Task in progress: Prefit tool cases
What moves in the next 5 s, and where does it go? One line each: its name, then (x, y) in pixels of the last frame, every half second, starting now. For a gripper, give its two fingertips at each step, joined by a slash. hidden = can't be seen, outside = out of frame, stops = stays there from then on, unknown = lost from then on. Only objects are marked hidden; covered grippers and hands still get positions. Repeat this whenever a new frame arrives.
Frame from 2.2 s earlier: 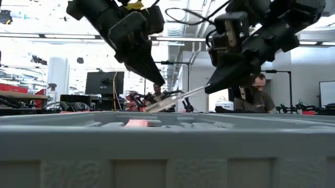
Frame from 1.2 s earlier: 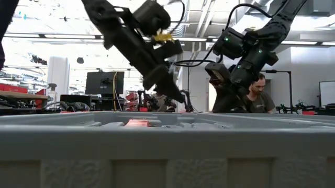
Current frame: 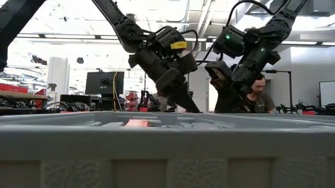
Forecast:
grey plastic tool case: (167, 150) (167, 150) (167, 150) (167, 150) (167, 150) (167, 150) (167, 150) (167, 150) (171, 148) (191, 138) (193, 129)
left gripper: (199, 116)/(202, 115) (199, 113)/(203, 110) (200, 112)/(205, 108) (191, 115)/(196, 113) (169, 118)/(174, 117) (156, 117)/(160, 116) (155, 106)/(158, 105) (155, 78)/(158, 77) (147, 111)/(151, 110) (116, 119)/(123, 118) (110, 116)/(115, 114)
right gripper: (213, 114)/(217, 116) (212, 114)/(216, 116) (210, 112)/(228, 116) (207, 111)/(242, 115) (207, 101)/(251, 105) (222, 87)/(268, 92) (251, 85)/(297, 90) (283, 90)/(333, 97) (284, 120)/(323, 121) (212, 109)/(272, 112) (192, 88)/(242, 95)

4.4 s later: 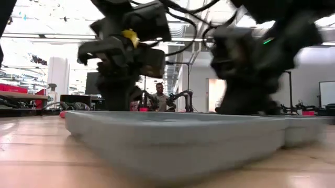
grey plastic tool case: (191, 140) (193, 131) (194, 124) (193, 124) (189, 124) (184, 123) (183, 123) (183, 123) (183, 123) (184, 123) (193, 123)
left gripper: (117, 119)/(125, 119) (111, 116)/(117, 115) (109, 113)/(114, 111) (124, 111)/(129, 109) (127, 115)/(132, 113) (128, 99)/(132, 97) (130, 97)/(135, 95) (130, 101)/(135, 98) (130, 105)/(135, 102) (133, 108)/(137, 106) (144, 112)/(150, 110)
right gripper: (216, 113)/(277, 116) (196, 92)/(248, 99) (193, 75)/(239, 80) (235, 99)/(289, 86) (226, 112)/(288, 101) (222, 104)/(280, 96) (209, 79)/(266, 85) (198, 82)/(239, 89) (189, 91)/(210, 96) (183, 100)/(187, 103) (187, 103)/(191, 106)

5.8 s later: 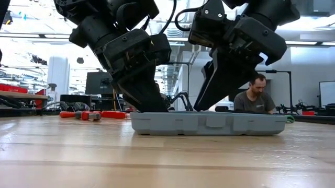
left gripper: (162, 119)/(170, 116) (163, 119)/(171, 116) (164, 119)/(172, 116) (164, 119)/(172, 116) (162, 119)/(170, 116) (161, 119)/(169, 116) (160, 119)/(167, 116) (159, 119)/(166, 116) (158, 119)/(165, 116) (155, 119)/(162, 116) (154, 119)/(161, 116)
right gripper: (194, 108)/(198, 111) (195, 111)/(200, 114) (200, 115)/(205, 118) (203, 113)/(208, 116) (204, 109)/(209, 112) (203, 111)/(208, 114) (201, 113)/(206, 116) (199, 115)/(204, 118) (200, 101)/(205, 104) (206, 104)/(211, 107) (219, 93)/(225, 102)

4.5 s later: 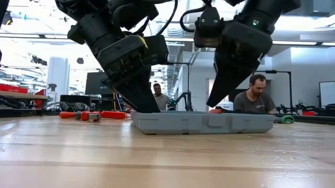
grey plastic tool case: (203, 123) (204, 123) (204, 123) (204, 123) (204, 123) (204, 123) (201, 124) (197, 124) stops
red utility knife: (209, 114) (210, 114) (210, 114) (210, 114) (209, 115) (208, 115) (205, 115) (200, 114) (201, 112) (203, 111) (204, 111)
left gripper: (155, 119)/(162, 116) (154, 119)/(161, 116) (154, 119)/(161, 116) (154, 119)/(161, 116) (153, 119)/(160, 116) (152, 119)/(160, 116) (149, 119)/(157, 116) stops
right gripper: (206, 104)/(211, 107) (219, 93)/(225, 102) (215, 107)/(224, 115) (215, 105)/(222, 115) (213, 103)/(219, 115) (210, 101)/(215, 115) (205, 101)/(211, 115) (199, 102)/(208, 114) (197, 97)/(208, 112) (202, 97)/(210, 112) (205, 101)/(212, 113)

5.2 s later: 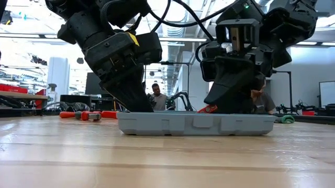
grey plastic tool case: (195, 124) (195, 123) (187, 124) (180, 124) (172, 125) (150, 129) (127, 133) (118, 135) (117, 135) (114, 134) (108, 132)
red utility knife: (204, 112) (200, 110) (194, 107) (188, 103) (182, 99) (183, 101) (184, 104) (184, 107) (183, 109) hidden hidden
left gripper: (148, 119)/(155, 116) (149, 119)/(156, 116) (144, 119)/(151, 117) (138, 119)/(146, 117) (132, 119)/(141, 117) (104, 122)/(114, 120) (75, 126)/(88, 123) (64, 127)/(77, 124) (63, 127)/(76, 124) (60, 126)/(74, 124) (59, 120)/(72, 118)
right gripper: (204, 102)/(211, 113) (197, 98)/(208, 112) (195, 95)/(204, 108) (193, 93)/(200, 104) (191, 91)/(197, 100) (190, 94)/(195, 102) (190, 97)/(193, 104) (188, 101)/(192, 107) (190, 105)/(201, 111) (206, 112)/(252, 121) (213, 111)/(280, 124)

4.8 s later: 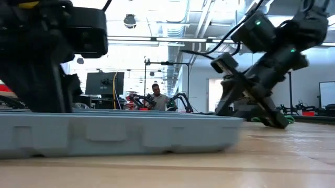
grey plastic tool case: (111, 134) (104, 129) (96, 125) (92, 122) (92, 122) (92, 122) (92, 122) (89, 122) (85, 122) (81, 122) (81, 122)
left gripper: (59, 126)/(72, 123) (61, 112)/(71, 109) (63, 98)/(71, 96) (81, 92)/(86, 90) (122, 98)/(127, 95) (164, 104)/(168, 101) (174, 109)/(177, 106) (175, 112)/(179, 110) (176, 118)/(180, 116) (176, 123)/(180, 121) (177, 123)/(182, 121)
right gripper: (215, 115)/(283, 127) (211, 105)/(276, 120) (207, 95)/(268, 112) (205, 93)/(265, 110) (205, 105)/(268, 117) (206, 116)/(271, 124) (210, 120)/(276, 125) (209, 122)/(271, 122) (205, 122)/(264, 122) (201, 123)/(259, 124) (200, 123)/(258, 124)

